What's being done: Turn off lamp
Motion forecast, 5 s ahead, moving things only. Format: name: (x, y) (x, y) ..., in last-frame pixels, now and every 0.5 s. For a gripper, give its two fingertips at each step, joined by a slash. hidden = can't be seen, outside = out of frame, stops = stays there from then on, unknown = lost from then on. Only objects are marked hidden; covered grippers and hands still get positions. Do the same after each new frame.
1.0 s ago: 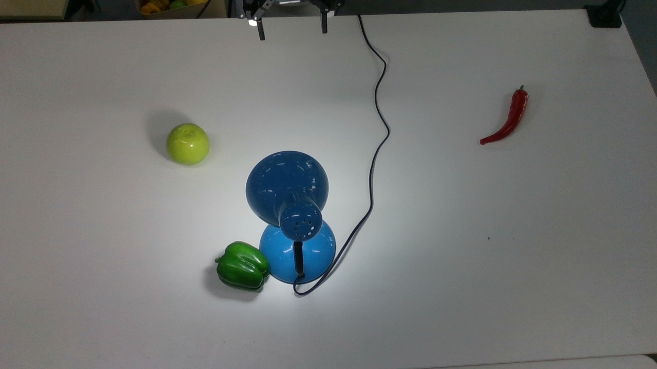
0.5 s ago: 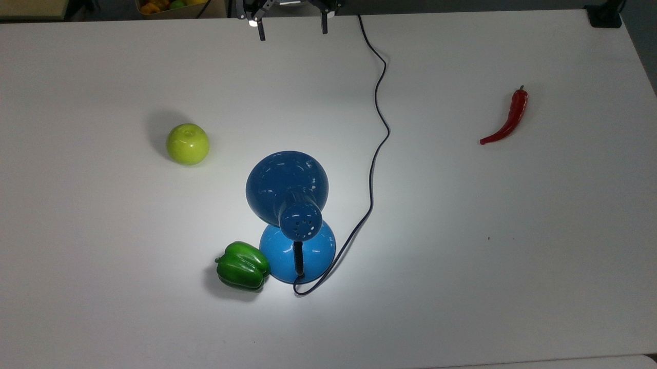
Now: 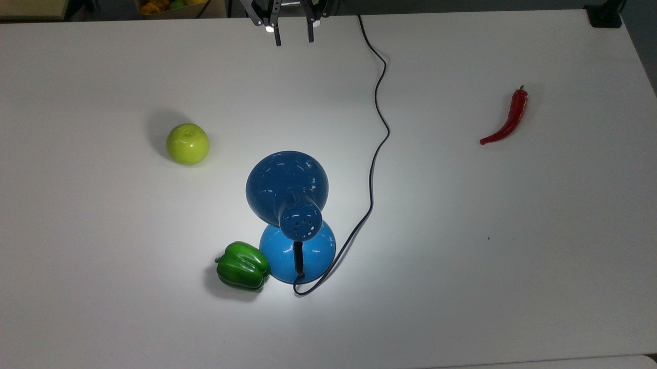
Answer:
black two-finger gripper: (278, 45)/(311, 41) (291, 49)/(304, 48) (299, 57)/(304, 57) (302, 72)/(307, 71) (303, 98)/(308, 98) (301, 132)/(306, 132) (297, 163)/(302, 163) (295, 185)/(300, 185) (292, 199)/(297, 199) (289, 207)/(294, 207) (290, 210)/(295, 210)

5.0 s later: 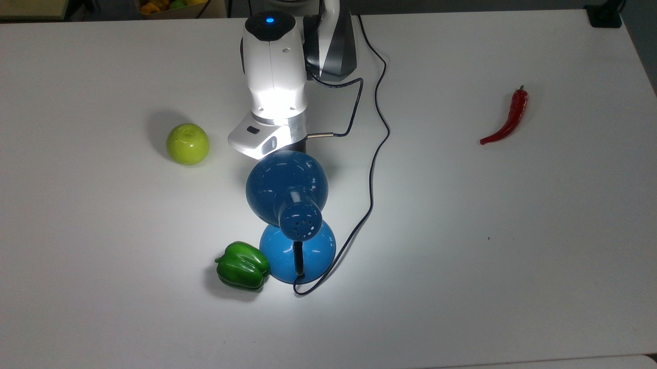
black two-finger gripper: (289, 210)/(295, 210) (291, 211)/(296, 211) (291, 213)/(297, 213) (292, 214)/(297, 214) (291, 212)/(296, 212) (281, 175)/(298, 174) (264, 119)/(304, 117) (258, 51)/(317, 50) (267, 13)/(329, 12) (262, 13)/(326, 7) (251, 21)/(316, 11)

